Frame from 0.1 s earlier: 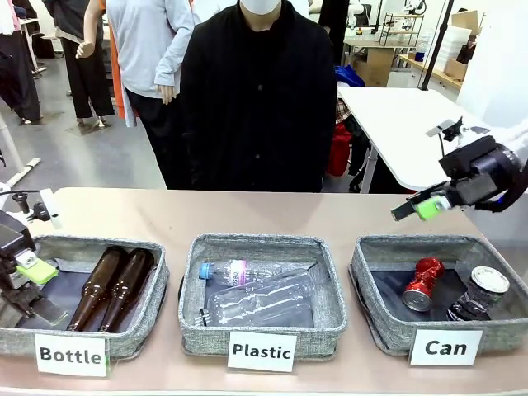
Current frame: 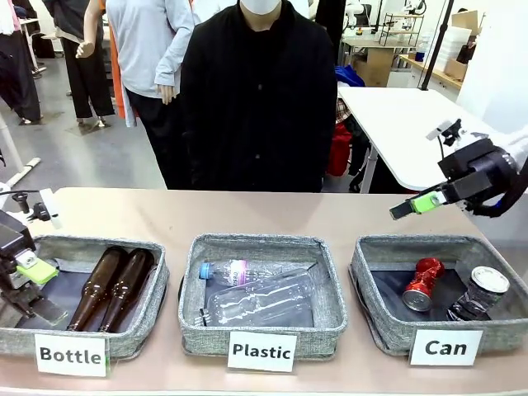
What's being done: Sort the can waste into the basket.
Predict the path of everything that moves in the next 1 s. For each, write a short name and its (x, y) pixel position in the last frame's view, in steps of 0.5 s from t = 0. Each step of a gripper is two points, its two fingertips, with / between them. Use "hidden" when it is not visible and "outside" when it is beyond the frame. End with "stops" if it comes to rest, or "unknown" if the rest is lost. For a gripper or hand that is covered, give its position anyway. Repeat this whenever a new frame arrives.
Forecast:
robot's right gripper: (393, 216)/(414, 207) (379, 209)/(388, 187) (385, 209)/(395, 185)

